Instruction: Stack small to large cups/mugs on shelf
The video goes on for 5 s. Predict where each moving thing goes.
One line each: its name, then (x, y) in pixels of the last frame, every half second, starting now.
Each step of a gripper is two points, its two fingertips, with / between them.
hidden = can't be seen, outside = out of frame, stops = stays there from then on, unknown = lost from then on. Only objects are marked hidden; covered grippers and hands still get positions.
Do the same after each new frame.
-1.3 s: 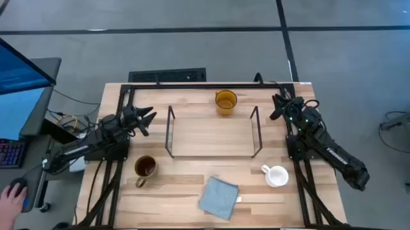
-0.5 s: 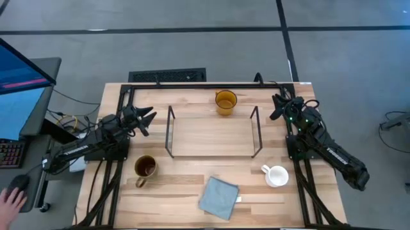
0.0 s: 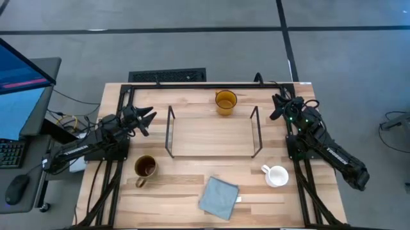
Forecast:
robot's right gripper: (272, 96)/(275, 94) (272, 96)/(275, 94) (272, 96)/(275, 94) (272, 96)/(275, 94) (272, 96)/(275, 94) (272, 96)/(275, 94) (272, 95)/(275, 94) (275, 91)/(278, 90) (292, 84)/(295, 81) (299, 74)/(303, 70) (284, 85)/(286, 81)

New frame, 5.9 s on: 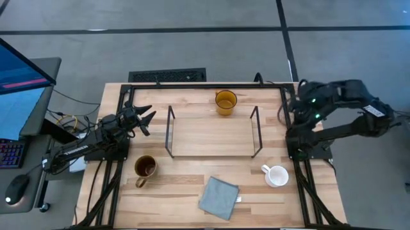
robot's right gripper: (286, 138)/(286, 135) (289, 159)/(289, 155) (284, 170)/(283, 165) (280, 171)/(279, 165) (277, 172)/(277, 167) (279, 171)/(278, 166) (277, 172)/(277, 167) (274, 174)/(274, 169) (274, 172)/(274, 171) stops

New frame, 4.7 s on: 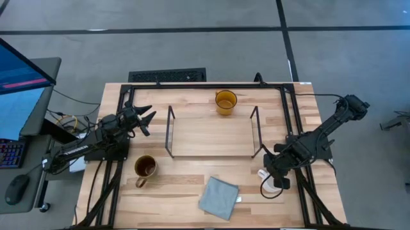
white mug: (272, 181) (273, 181) (269, 180) (263, 180) (255, 178) (243, 168) (227, 150) (215, 143) (218, 137) (226, 133) (235, 131)
robot's right gripper: (274, 173)/(274, 173) (275, 173)/(275, 173) (271, 170)/(271, 170) (267, 169)/(267, 169) (259, 171)/(259, 171) (247, 159)/(247, 159) (234, 140)/(234, 140) (221, 135)/(221, 135) (224, 129)/(224, 129) (231, 127)/(231, 127) (233, 125)/(233, 125)

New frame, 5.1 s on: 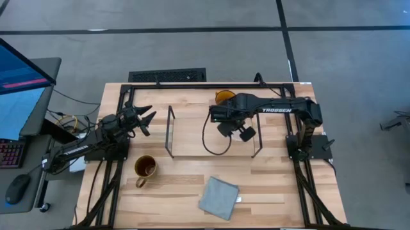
robot's right gripper: (233, 124)/(233, 124) (231, 125)/(231, 125) (230, 127)/(230, 127) (228, 133)/(228, 133) (229, 134)/(226, 133) (224, 134)/(220, 133) (225, 132)/(222, 131) (217, 131)/(214, 129) (215, 143)/(212, 141) (218, 144)/(215, 142) (223, 144)/(220, 142)

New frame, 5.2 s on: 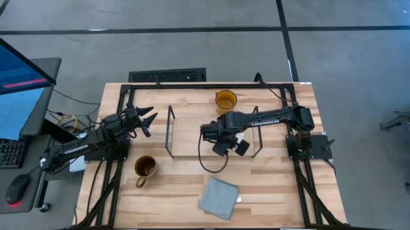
robot's right gripper: (227, 145)/(224, 143) (231, 145)/(228, 143) (233, 145)/(230, 143) (213, 139)/(210, 136) (206, 101)/(207, 98) (218, 83)/(221, 82) (230, 92)/(233, 91) (234, 96)/(236, 96) (234, 96)/(240, 95) (228, 99)/(236, 96) (226, 99)/(235, 96)

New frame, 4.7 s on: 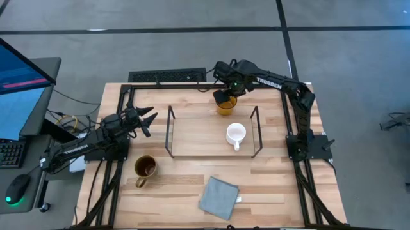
amber glass mug: (225, 102) (225, 102) (225, 102) (225, 102) (224, 102) (224, 102) (223, 104) (222, 104) (225, 101) (225, 103) (218, 116)
robot's right gripper: (226, 100)/(234, 97) (230, 104)/(239, 102) (228, 102)/(237, 101) (229, 102)/(237, 102) (229, 101)/(237, 102) (230, 104)/(235, 104) (231, 103)/(232, 103) (230, 101)/(231, 101) (230, 96)/(231, 96) (229, 93)/(229, 93) (217, 106)/(217, 105)

